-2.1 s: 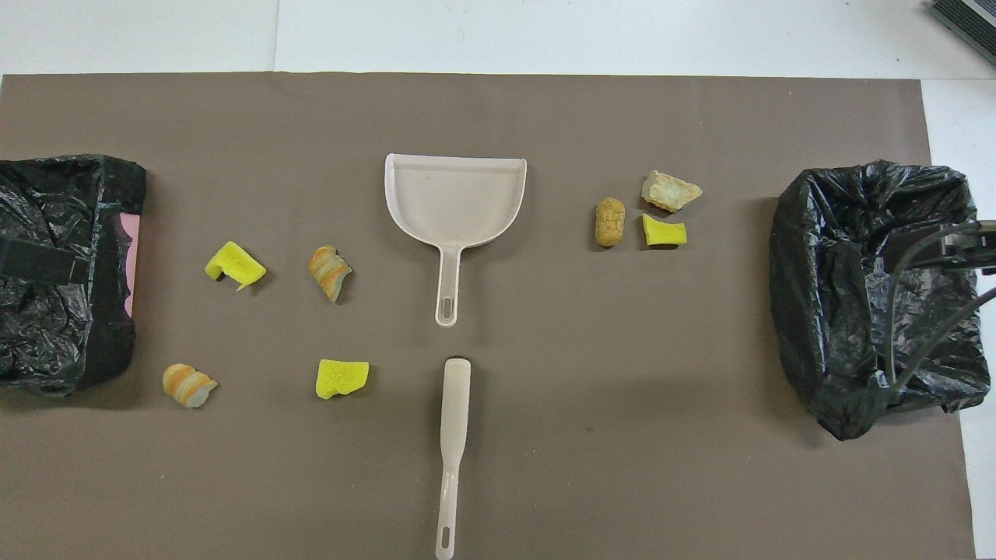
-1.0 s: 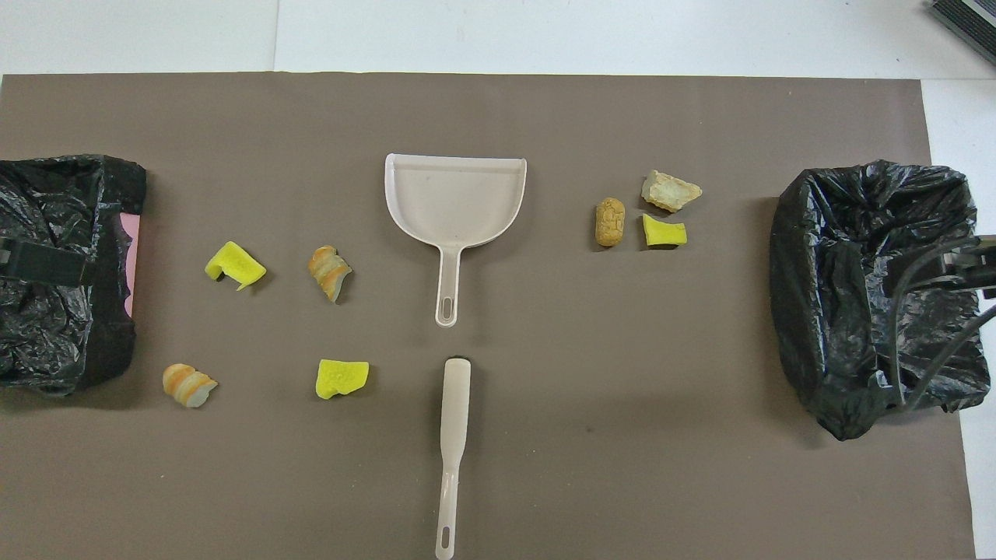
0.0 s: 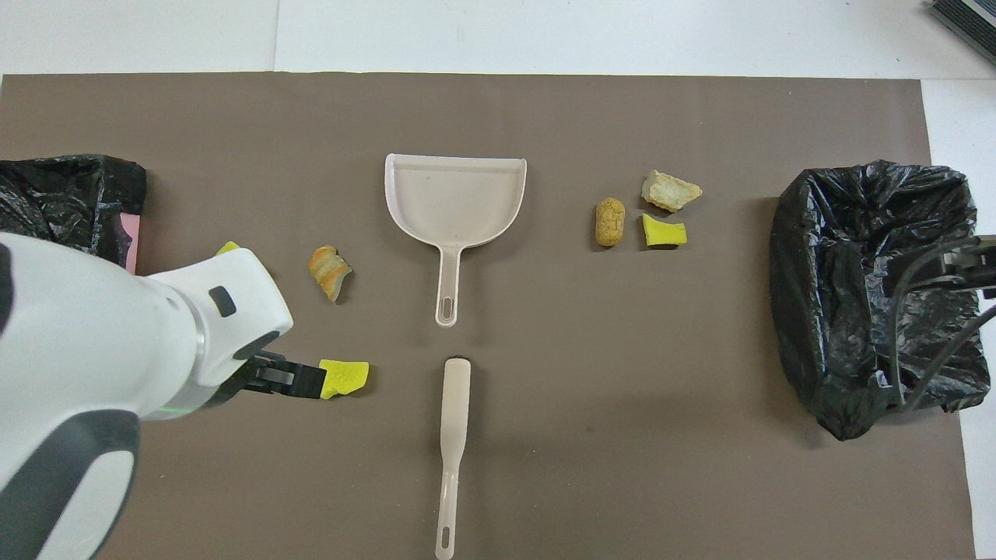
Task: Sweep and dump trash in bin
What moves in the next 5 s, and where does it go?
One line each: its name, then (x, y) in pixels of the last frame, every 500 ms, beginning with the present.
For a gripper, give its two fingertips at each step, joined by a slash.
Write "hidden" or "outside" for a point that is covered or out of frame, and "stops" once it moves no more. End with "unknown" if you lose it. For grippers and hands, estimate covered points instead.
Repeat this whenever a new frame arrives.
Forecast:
beige dustpan: (454, 213) (454, 213) (454, 213) (454, 213) (454, 213) (454, 213) (454, 213) (454, 213) (466, 207) (475, 189) (474, 185)
beige hand brush: (453, 451) (453, 451) (453, 451) (453, 451) (453, 451) (453, 451) (453, 451) (453, 451) (421, 452) (314, 438) (213, 426)
robot's left gripper: (305, 377)/(222, 360) (378, 445)/(301, 428) (408, 488)/(336, 470) (444, 504)/(373, 487) (466, 485)/(402, 473) (460, 488)/(399, 477) (473, 513)/(417, 503) (452, 508)/(436, 506) (428, 520)/(411, 518) (326, 494)/(307, 496) (238, 477)/(219, 485)
robot's right gripper: (983, 287)/(891, 286) (988, 287)/(896, 286) (879, 274)/(799, 281) (737, 247)/(667, 251) (614, 254)/(549, 250) (535, 262)/(473, 253) (483, 278)/(426, 268) (475, 284)/(418, 274) (460, 284)/(441, 280) (476, 262)/(456, 259) (513, 258)/(492, 263)

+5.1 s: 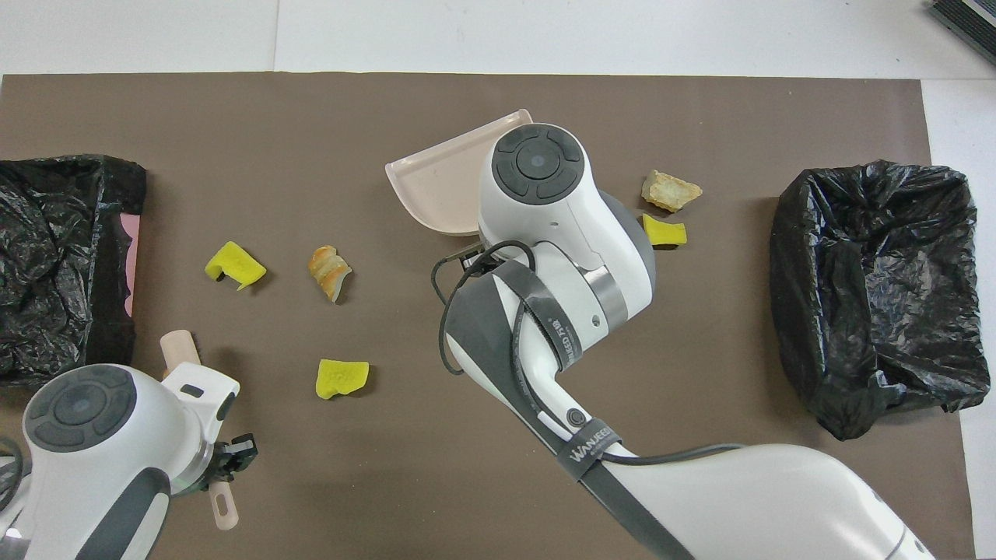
beige dustpan: (473, 185) (469, 225) (497, 293) (502, 336) (481, 345) (463, 341) (464, 341) (465, 342) (465, 348) stops
beige hand brush: (198, 425) (159, 436) (176, 435) (244, 427) (318, 419) (366, 410) (399, 390) (340, 353) (240, 321) (184, 306) (211, 307)
yellow sponge piece: (235, 264) (235, 264) (235, 264) (235, 264) (235, 264) (235, 264) (235, 264) (235, 264) (235, 264) (235, 264) (265, 270)
yellow and green sponge piece: (341, 378) (341, 378) (341, 378) (347, 378) (385, 380) (435, 369) (458, 366) (460, 368) (461, 372) stops
striped croissant piece: (328, 272) (328, 272) (328, 272) (328, 272) (328, 272) (328, 272) (328, 272) (328, 272) (328, 272) (328, 272) (348, 286)
striped croissant piece: hidden (188, 384) (201, 382) (264, 374) (342, 370) (378, 364) (403, 356) (410, 355) stops
robot's left gripper: (226, 474)/(207, 482) (188, 479)/(169, 489) (195, 478)/(176, 487) (264, 476)/(246, 480) (335, 469)/(318, 472) (379, 466)/(362, 467) (423, 447)/(405, 447) (367, 415)/(349, 417) (228, 375)/(209, 376) (169, 352)/(150, 353) (214, 350)/(196, 349)
robot's right gripper: (520, 259)/(500, 266) (552, 263)/(540, 281) (586, 294)/(582, 315) (587, 321)/(587, 342) (562, 323)/(564, 343) (549, 322)/(549, 343) (552, 326)/(552, 346) (554, 330)/(553, 351) (554, 339)/(553, 360) stops

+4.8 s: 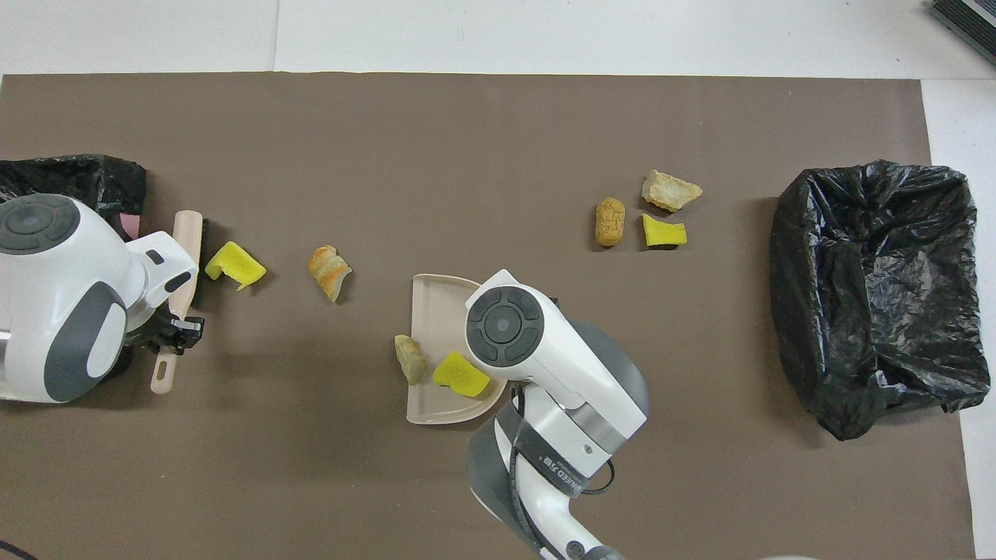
beige dustpan: (465, 350) (465, 350) (465, 350) (465, 350) (467, 346) (470, 335) (486, 317) (569, 287) (693, 267) (847, 285) (967, 300)
beige hand brush: (179, 296) (253, 322) (327, 349) (399, 381) (403, 387) (377, 376) (368, 374) (403, 412) (427, 466) (439, 500) (437, 507)
yellow sponge piece: (235, 264) (304, 278) (373, 292) (451, 322) (453, 323) (442, 303) (448, 281) (531, 251) (648, 230) (805, 245) (930, 260)
yellow and green sponge piece: (461, 375) (462, 381) (463, 388) (458, 400) (466, 395) (469, 384) (488, 368) (577, 341) (701, 323) (859, 340) (966, 356)
striped croissant piece: (328, 272) (373, 303) (417, 334) (459, 361) (471, 361) (472, 346) (487, 328) (573, 298) (693, 277) (847, 293) (969, 309)
striped croissant piece: (411, 358) (413, 364) (414, 369) (428, 383) hidden (436, 372) (450, 360) (537, 333) (657, 314) (814, 329) (933, 342)
robot's left gripper: (179, 347)/(161, 347) (265, 358)/(248, 356) (330, 397)/(314, 391) (381, 435)/(366, 428) (406, 444)/(389, 440) (375, 421)/(359, 423) (379, 424)/(362, 426) (413, 457)/(396, 458) (437, 527)/(420, 528) outside outside
robot's right gripper: (553, 341)/(552, 361) (553, 341)/(552, 361) (553, 341)/(552, 362) (554, 342)/(553, 363) (555, 341)/(553, 362) (557, 330)/(556, 350) (579, 307)/(579, 328) (668, 266)/(670, 288) (794, 246)/(798, 268) (962, 259)/(968, 281) outside

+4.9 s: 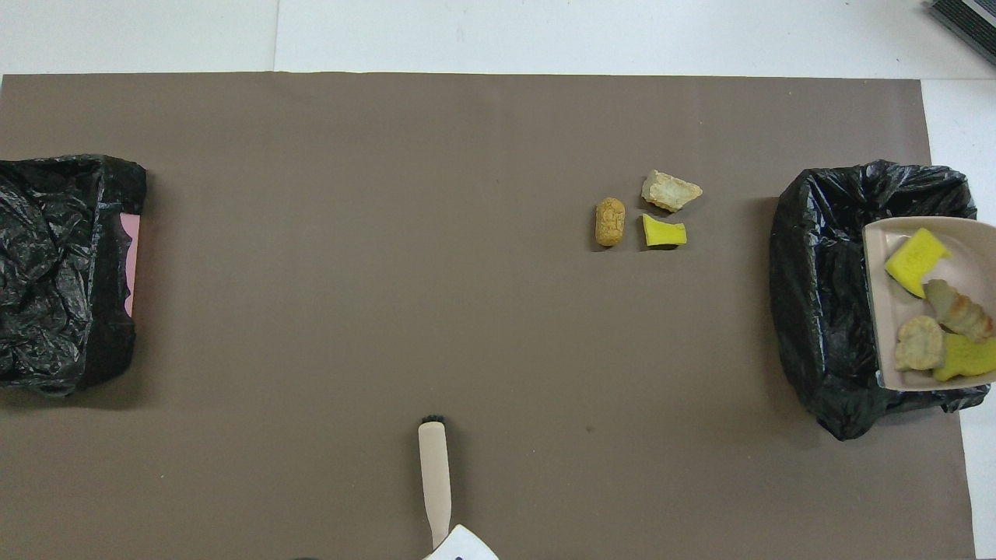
beige dustpan: (956, 300) (994, 299) (994, 295) (994, 292) (955, 284) (844, 262) (716, 231) (607, 215) (524, 224) (473, 237) (459, 243)
yellow sponge piece: (915, 260) (966, 260) (901, 261) (907, 263) (910, 264) hidden hidden (914, 266) stops
yellow and green sponge piece: (966, 356) hidden (946, 351) (921, 346) (906, 342) hidden hidden (854, 336) stops
striped croissant piece: (959, 311) (994, 305) (934, 306) (917, 302) (907, 300) hidden hidden (910, 306) stops
striped croissant piece: (918, 342) (970, 342) (887, 336) (884, 334) (882, 333) hidden hidden (882, 333) stops
robot's left gripper: outside outside (459, 485)/(396, 486) (379, 362)/(308, 357) (265, 292)/(184, 279) (128, 286)/(31, 270) (97, 263)/outside (73, 265)/outside (44, 266)/outside (55, 267)/outside (76, 272)/outside
robot's right gripper: outside outside outside outside outside (989, 273)/(983, 299) (811, 273)/(800, 294) (670, 287)/(652, 298) (554, 302)/(534, 306) (468, 313)/(447, 312) (494, 322)/(434, 319)

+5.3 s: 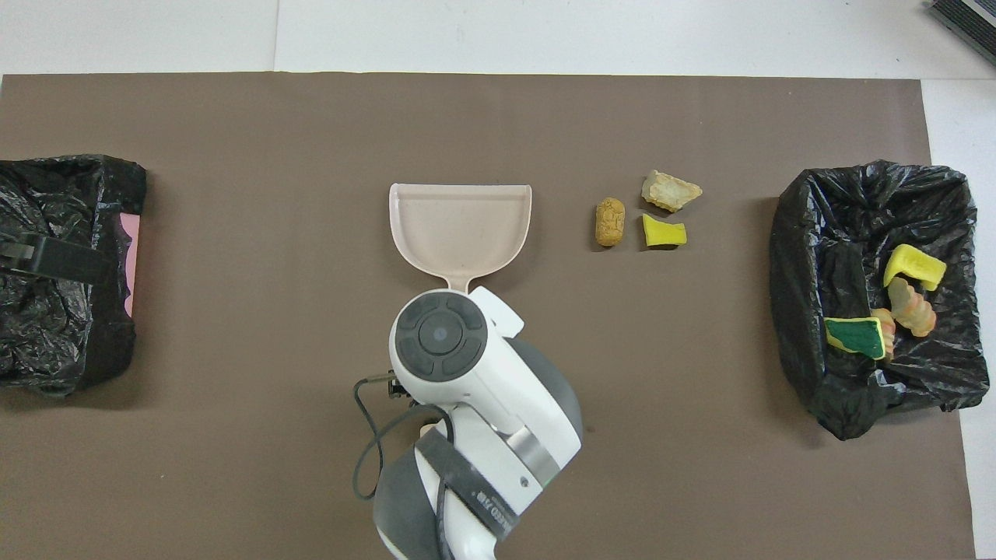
beige hand brush: (437, 507) (437, 507) (437, 507) (439, 507) (442, 506) (491, 470) (546, 422) (612, 363) (680, 305) (713, 267) (728, 238)
robot's left gripper: (99, 271)/(2, 255) (252, 264)/(168, 245) (379, 279)/(306, 263) (468, 294)/(404, 285) (484, 314)/(426, 312) (473, 315)/(436, 315) (464, 317)/(444, 317) (434, 303)/(414, 299) (390, 309)/(375, 295) (383, 305)/(371, 288) (384, 299)/(375, 281)
robot's right gripper: (485, 382)/(421, 387) (475, 480)/(412, 487) (475, 540)/(420, 547) outside outside (491, 524)/(475, 521) (545, 472)/(529, 468) (613, 417)/(595, 414) (696, 352)/(677, 353) (754, 301)/(736, 306) (760, 272)/(744, 278)

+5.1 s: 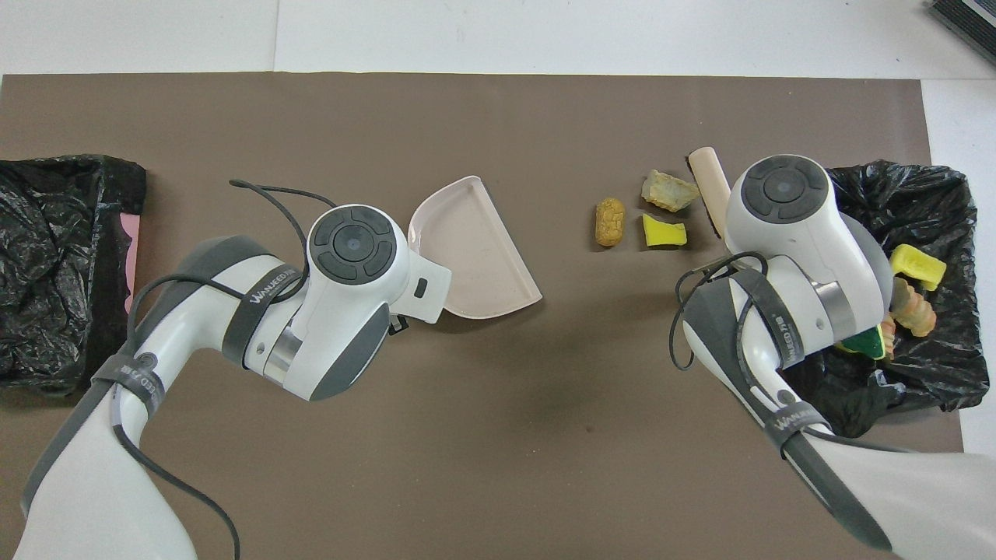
beige dustpan: (465, 257) (475, 266) (479, 272) (476, 273) (465, 273) (374, 264) (196, 258) (43, 265) (0, 286) (0, 296) hidden
beige hand brush: (730, 233) (655, 253) (565, 286) (540, 302) (584, 295) (587, 310) (559, 328) (511, 366) (460, 411) (439, 427) (439, 429)
brown nugget: (610, 222) (571, 233) (503, 260) (451, 288) (438, 287) (340, 278) (163, 282) (51, 286) hidden hidden hidden
pale bread chunk: (671, 191) (607, 200) (519, 228) (469, 257) (461, 256) (370, 247) (192, 244) (40, 255) hidden hidden (2, 291)
small yellow sponge wedge: (663, 232) (611, 246) (533, 279) (486, 309) (477, 310) (382, 306) (215, 304) (66, 312) (9, 327) (6, 337) (14, 342)
robot's left gripper: (386, 301)/(377, 283) (399, 312)/(391, 294) (398, 316)/(390, 298) (397, 316)/(389, 298) (382, 308)/(377, 289) (276, 293)/(272, 272) (66, 298)/(59, 274) outside outside outside outside
robot's right gripper: (755, 269)/(739, 275) (690, 279)/(675, 284) (584, 324)/(570, 331) (557, 346)/(542, 353) (613, 337)/(596, 343) (614, 357)/(597, 363) (607, 361)/(589, 366) (532, 419)/(515, 423) (479, 466)/(461, 469) (448, 475)/(431, 476) (467, 466)/(421, 468)

